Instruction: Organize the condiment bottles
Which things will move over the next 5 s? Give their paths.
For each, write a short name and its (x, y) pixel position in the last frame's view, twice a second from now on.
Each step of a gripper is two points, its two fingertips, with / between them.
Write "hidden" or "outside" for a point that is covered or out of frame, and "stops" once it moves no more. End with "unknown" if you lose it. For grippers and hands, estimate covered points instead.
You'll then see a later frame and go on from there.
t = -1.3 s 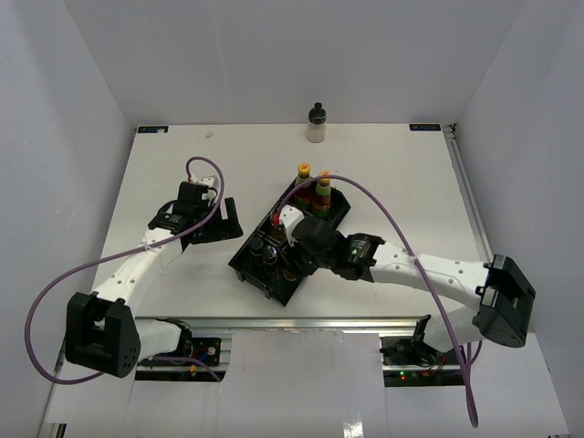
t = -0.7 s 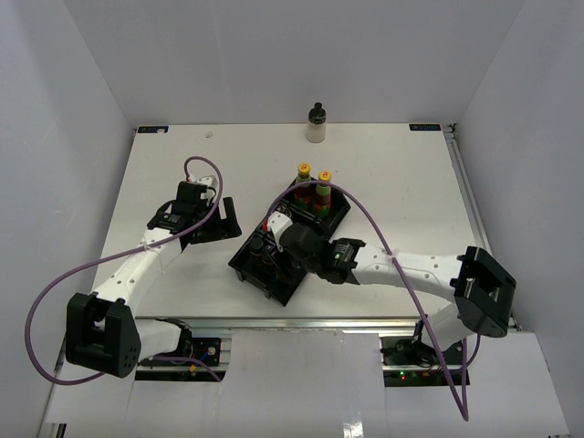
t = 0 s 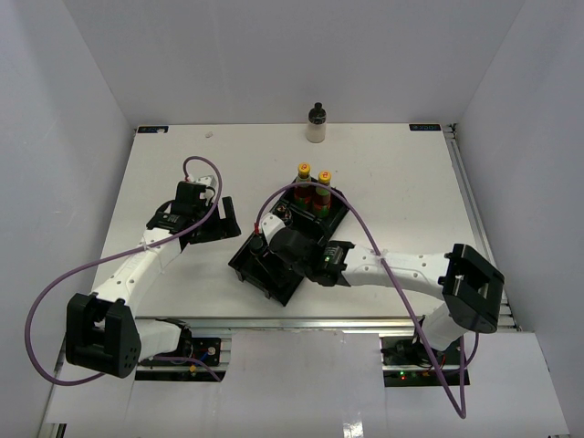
white shaker bottle with black cap: (316, 123) (316, 123) (316, 123) (316, 123) (316, 123) (316, 123) (319, 124) (328, 126) (337, 133) (346, 144) (346, 144)
robot's left gripper: (213, 236)/(239, 231) (214, 236)/(240, 231) (220, 232)/(245, 227) (224, 226)/(248, 222) (224, 227)/(248, 223) (223, 224)/(248, 220) stops
robot's right gripper: (271, 271)/(287, 255) (278, 251)/(300, 233) (327, 128)/(359, 122) (327, 109)/(355, 105) (313, 116)/(337, 112) (311, 114)/(333, 111) (313, 111)/(330, 108) (322, 113)/(337, 110) (334, 122)/(349, 120) (342, 130)/(362, 125) (336, 127)/(360, 120)

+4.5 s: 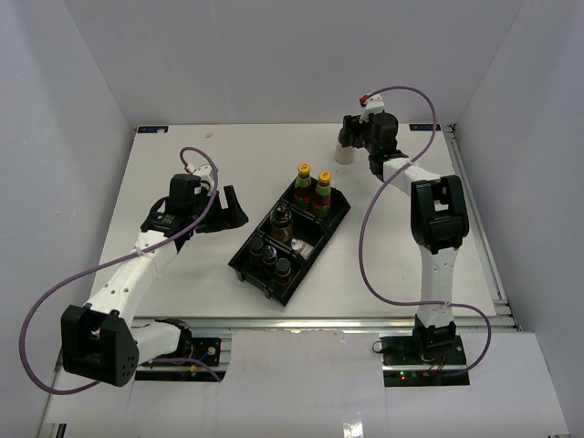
white shaker bottle with black cap: (346, 144) (346, 144) (346, 144) (352, 154) (363, 172) (371, 207) (333, 232) (314, 238) (305, 232) stops
robot's right gripper: (341, 130)/(362, 126) (336, 127)/(360, 121) (337, 138)/(361, 131) (340, 138)/(356, 133) (356, 166)/(375, 161) (363, 198)/(383, 191) (319, 227)/(335, 214) (301, 230)/(316, 217) (290, 223)/(306, 209) (289, 225)/(304, 211) (286, 221)/(305, 206)

